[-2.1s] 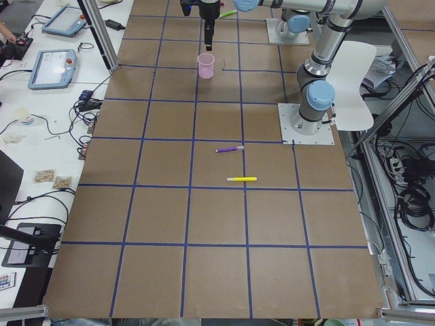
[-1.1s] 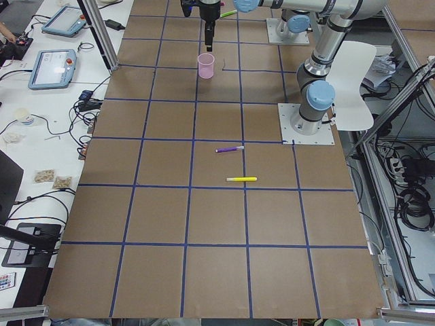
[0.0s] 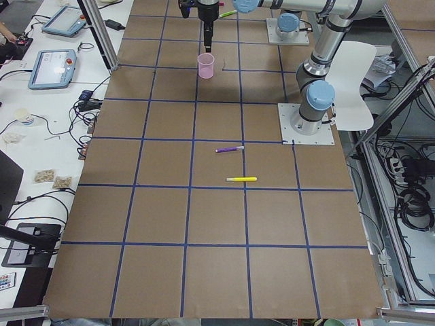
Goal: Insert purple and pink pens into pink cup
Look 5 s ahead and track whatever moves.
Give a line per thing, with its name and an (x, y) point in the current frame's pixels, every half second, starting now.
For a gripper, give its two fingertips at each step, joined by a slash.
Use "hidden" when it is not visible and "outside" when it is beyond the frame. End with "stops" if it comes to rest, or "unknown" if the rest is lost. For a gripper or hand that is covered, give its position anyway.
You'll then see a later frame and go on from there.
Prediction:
pink pen: (215, 4) (215, 4) (215, 4) (215, 4) (215, 4) (215, 4) (215, 4) hidden (200, 0) (201, 16) (201, 31)
left gripper: (208, 52)/(208, 49) (214, 77)/(215, 74) (216, 105)/(217, 102) (213, 134)/(214, 131) (213, 145)/(215, 142) (213, 156)/(216, 152) (215, 161)/(219, 158) (218, 161)/(222, 158) (217, 160)/(222, 157) (215, 158)/(219, 156) (214, 157)/(217, 155)

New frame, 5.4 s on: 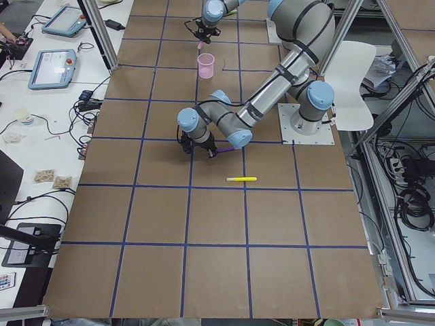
purple pen: (227, 149) (223, 142) (219, 129) (216, 116) (214, 100) (211, 84) (208, 70) (205, 55) (203, 46) (202, 48) (201, 50)
pink pen: (201, 43) (204, 52) hidden hidden hidden (207, 64) stops
left gripper: (212, 156)/(215, 154) (207, 147)/(209, 145) (203, 132)/(205, 130) (200, 117)/(201, 115) (198, 99)/(200, 97) (197, 82)/(198, 80) (195, 65)/(196, 63) (193, 49)/(194, 47) (192, 38)/(193, 36) (192, 41)/(192, 39) (191, 43)/(192, 41)
right gripper: (206, 42)/(203, 40) (209, 52)/(204, 50) (211, 55)/(206, 53) (212, 58)/(207, 55) (214, 57)/(207, 54) (215, 56)/(208, 53) outside outside outside outside outside

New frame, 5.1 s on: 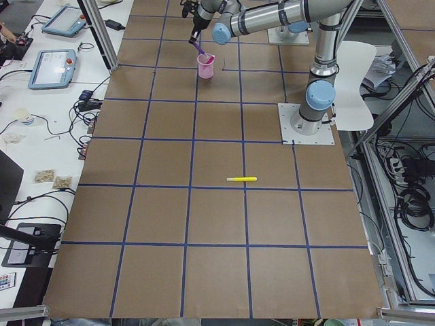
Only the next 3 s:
purple pen: (201, 51) (203, 55) (203, 56) (203, 61) stops
left gripper: (191, 43)/(192, 41) (193, 48)/(194, 46) (193, 49)/(194, 46) (189, 48)/(190, 45) (186, 45)/(187, 42) (192, 48)/(192, 45) (197, 51)/(197, 47)

